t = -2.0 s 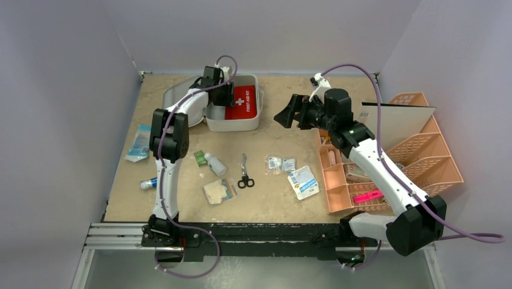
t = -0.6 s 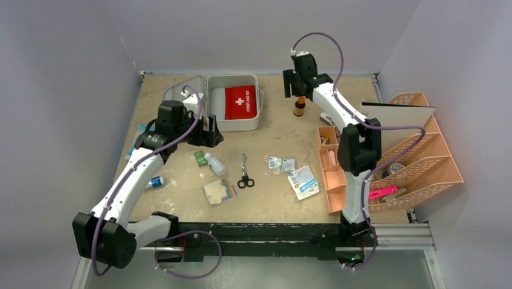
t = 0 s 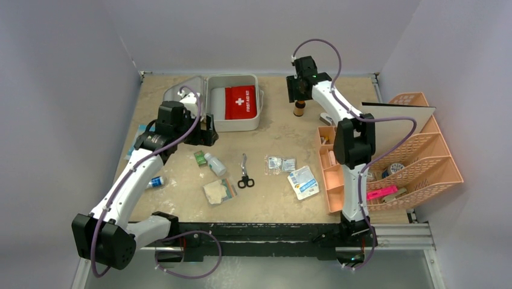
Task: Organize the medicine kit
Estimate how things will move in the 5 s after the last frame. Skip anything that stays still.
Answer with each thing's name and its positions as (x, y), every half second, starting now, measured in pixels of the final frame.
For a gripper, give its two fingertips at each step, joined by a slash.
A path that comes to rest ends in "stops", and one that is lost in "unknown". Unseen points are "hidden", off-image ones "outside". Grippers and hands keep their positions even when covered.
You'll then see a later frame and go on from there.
brown bottle with orange cap: (299, 106) (298, 106) (284, 107) (267, 109) (252, 107) (249, 105) (249, 110) (247, 106) (249, 108) (250, 101) (234, 93)
robot's left gripper: (197, 133)/(218, 136) (195, 133)/(216, 136) (198, 130)/(218, 134) (217, 125)/(231, 118) (240, 113)/(243, 97) (245, 104)/(245, 95) (248, 110)/(249, 101) (248, 108)/(248, 94) (251, 107)/(250, 98) (253, 95)/(255, 87) (231, 85)/(239, 82)
robot's right gripper: (293, 100)/(305, 98) (294, 100)/(304, 98) (295, 102)/(300, 102) (286, 97)/(291, 95) (253, 108)/(258, 103) (247, 106)/(252, 101) (250, 116)/(256, 111) (248, 114)/(253, 109) (248, 117)/(252, 111) (244, 127)/(258, 106) (251, 136)/(269, 115)

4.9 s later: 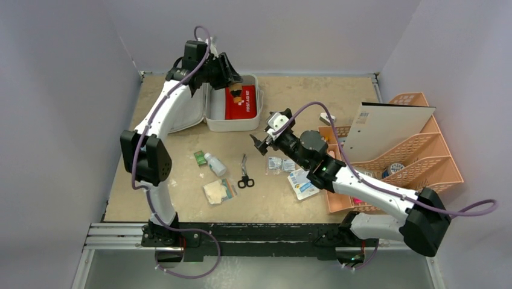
brown bottle with orange cap: (236, 93) (223, 99) (219, 100) (220, 95) (221, 94) (221, 91) hidden (221, 91) stops
robot's left gripper: (235, 83)/(242, 80) (220, 97)/(229, 96) (217, 89)/(226, 89) (215, 85)/(225, 85) (217, 84)/(229, 84) (219, 65)/(232, 65) (222, 120)/(231, 128) (219, 151)/(220, 166) (219, 155)/(216, 170) (218, 158)/(215, 171) (220, 160)/(218, 169)
robot's right gripper: (250, 134)/(268, 113) (254, 143)/(272, 122) (253, 144)/(270, 124) (254, 144)/(271, 123) (254, 145)/(270, 124) (253, 140)/(275, 127) (269, 144)/(291, 134) (283, 147)/(305, 135) stops

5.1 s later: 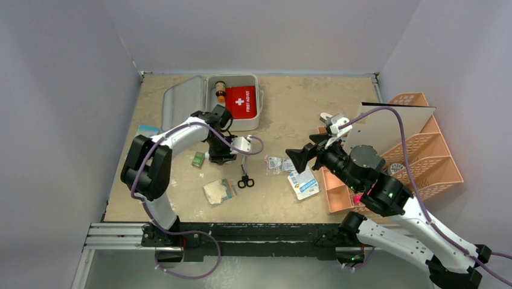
white plastic bottle: (218, 156) hidden (229, 101) (222, 104) (219, 107) stops
robot's left gripper: (224, 155)/(222, 164) (230, 124)/(233, 134) (230, 96)/(239, 102) (224, 98)/(233, 101) (216, 105)/(225, 106) (215, 106)/(226, 107) (216, 105)/(224, 106) (213, 103)/(222, 103) (212, 97)/(228, 98) (203, 106)/(222, 108) (200, 141)/(221, 144)
robot's right gripper: (286, 149)/(307, 136) (286, 150)/(308, 137) (281, 151)/(303, 137) (277, 151)/(298, 137) (272, 150)/(293, 137) (271, 150)/(292, 137) (271, 150)/(292, 136) (271, 148)/(293, 135) (272, 149)/(294, 140) (272, 153)/(294, 148) (262, 171)/(267, 170)

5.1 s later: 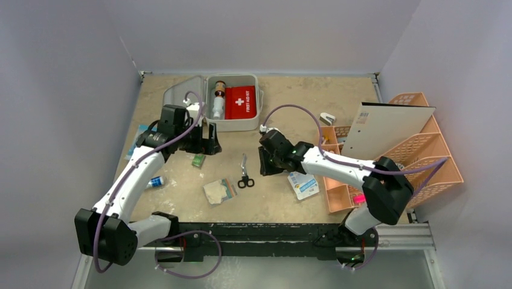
black-handled scissors: (246, 173) (246, 173) (246, 173) (245, 174) (244, 177) (242, 183) stops
clear bag of cream gloves: (219, 191) (219, 191) (219, 191) (219, 191) (219, 191) (219, 191) (219, 191) (219, 191) (219, 191) (220, 189) (229, 177)
robot's left gripper: (201, 146)/(221, 149) (201, 151)/(220, 153) (193, 147)/(213, 148) (191, 147)/(211, 148) (192, 148)/(210, 148) (207, 152)/(222, 150) (206, 158)/(221, 155) (203, 177)/(217, 169) (205, 193)/(213, 188) (208, 190)/(209, 190) (219, 154)/(220, 153)
robot's right gripper: (261, 173)/(266, 172) (248, 179)/(253, 178) (249, 181)/(254, 179) (252, 181)/(254, 181) (254, 183)/(254, 183) (250, 181)/(251, 181) (249, 182)/(252, 181) (237, 175)/(245, 173) (242, 177)/(249, 174) (242, 177)/(249, 174) (232, 175)/(246, 168)

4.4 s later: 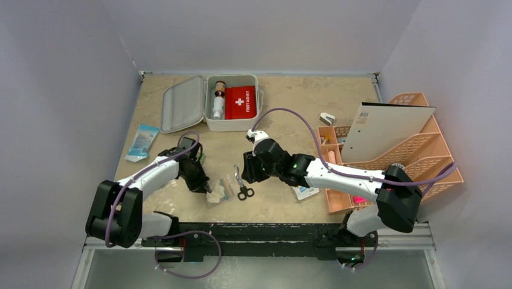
clear bag of cream gloves: (219, 191) (227, 179) (236, 166) (240, 154) (241, 124) (235, 113) hidden hidden hidden hidden hidden
robot's left gripper: (209, 191)/(210, 190) (217, 155)/(218, 155) (231, 154)/(231, 154) (225, 149)/(230, 150) (208, 146)/(226, 146) (201, 145)/(223, 147) (187, 140)/(211, 143) (176, 138)/(202, 140) (174, 138)/(199, 139) stops
robot's right gripper: (242, 177)/(249, 174) (233, 176)/(246, 170) (240, 152)/(251, 150) (245, 148)/(246, 148) (243, 118)/(243, 118) (240, 105)/(240, 105) (239, 85)/(239, 85) (244, 75)/(244, 75) (240, 80)/(240, 80) (233, 105)/(233, 105) (235, 99)/(235, 99)

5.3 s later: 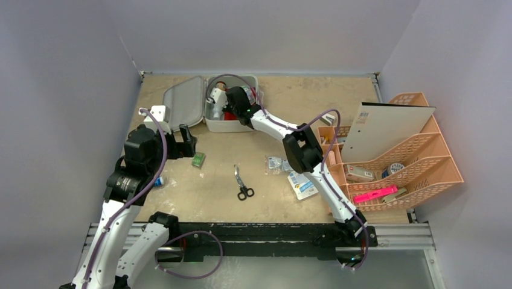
robot's left gripper: (169, 137)/(196, 138) (168, 137)/(195, 138) (170, 138)/(197, 138) (170, 138)/(196, 138) (179, 142)/(204, 144) (194, 145)/(216, 148) stops
robot's right gripper: (238, 104)/(238, 104) (238, 101)/(238, 101) (239, 101)/(239, 101) (239, 101)/(239, 101) (230, 104)/(240, 95) (232, 112)/(251, 101) (269, 147)/(293, 144) (287, 158)/(303, 158) (296, 170)/(305, 170) (286, 181)/(299, 177) (292, 182)/(297, 179)

